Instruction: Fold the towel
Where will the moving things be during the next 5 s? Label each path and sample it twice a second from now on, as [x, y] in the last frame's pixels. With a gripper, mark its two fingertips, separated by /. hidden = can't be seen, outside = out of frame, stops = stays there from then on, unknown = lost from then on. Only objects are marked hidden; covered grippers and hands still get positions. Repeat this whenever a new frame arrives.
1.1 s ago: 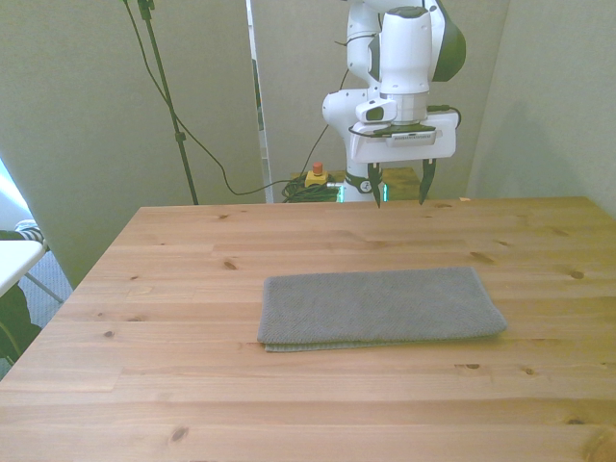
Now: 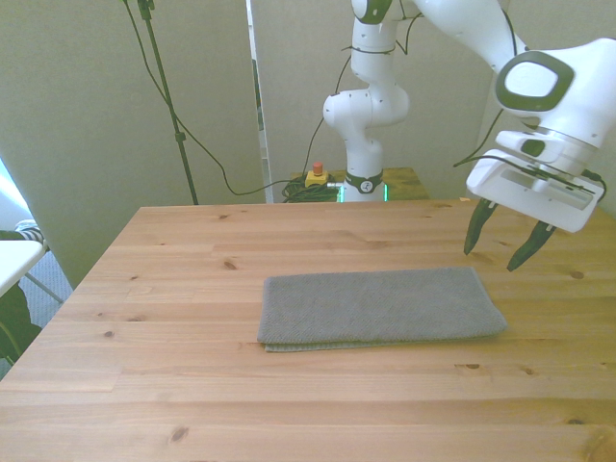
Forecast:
gray towel: [378, 307] [378, 307] [378, 307] [378, 307] [378, 307] [378, 307] [378, 307] [378, 307] [376, 307] [362, 307] [342, 305]
gripper: [472, 249]/[511, 266] [494, 272]/[528, 294] [491, 281]/[524, 304] [465, 286]/[498, 311] [452, 287]/[485, 312] [435, 288]/[468, 313] [437, 292]/[470, 315] [452, 302]/[469, 313] [454, 306]/[459, 308] [432, 288]/[433, 288] [390, 273]/[391, 273]

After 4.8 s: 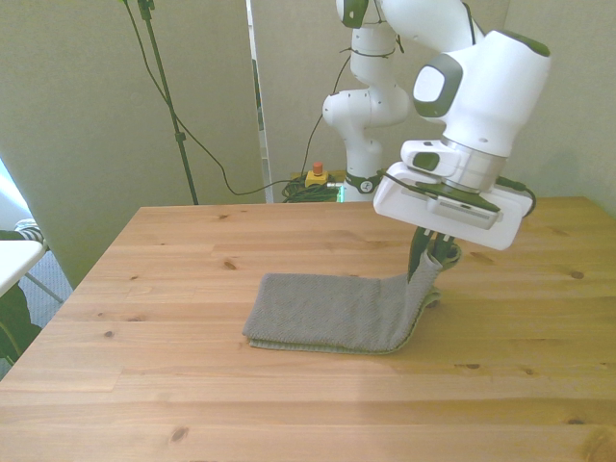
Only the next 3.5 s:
gray towel: [351, 307] [332, 303] [320, 298] [308, 294] [293, 294] [284, 299] [285, 303] [286, 307]
gripper: [412, 280]/[413, 280] [369, 272]/[370, 273] [343, 261]/[344, 261] [312, 256]/[313, 256] [289, 257]/[289, 257] [266, 272]/[267, 272] [256, 268]/[269, 269] [293, 204]/[327, 204]

